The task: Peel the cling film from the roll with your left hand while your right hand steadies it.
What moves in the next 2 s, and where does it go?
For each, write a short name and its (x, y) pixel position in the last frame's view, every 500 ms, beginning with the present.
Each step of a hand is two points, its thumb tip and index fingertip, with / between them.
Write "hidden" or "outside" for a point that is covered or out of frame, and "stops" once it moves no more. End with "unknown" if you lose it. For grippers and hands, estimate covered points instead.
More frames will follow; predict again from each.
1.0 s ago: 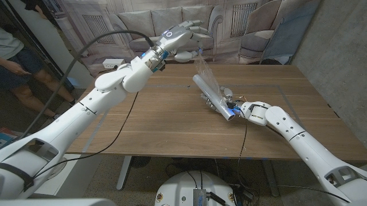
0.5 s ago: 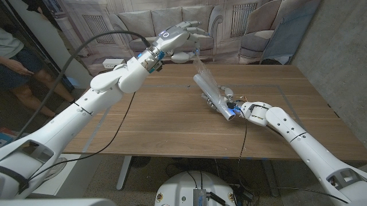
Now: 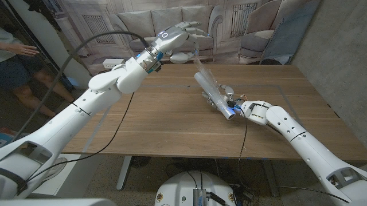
left robot hand: (196, 51)/(197, 49) (195, 51)/(197, 49) (195, 51)/(197, 49) (192, 52)/(198, 37) (189, 54)/(199, 25)

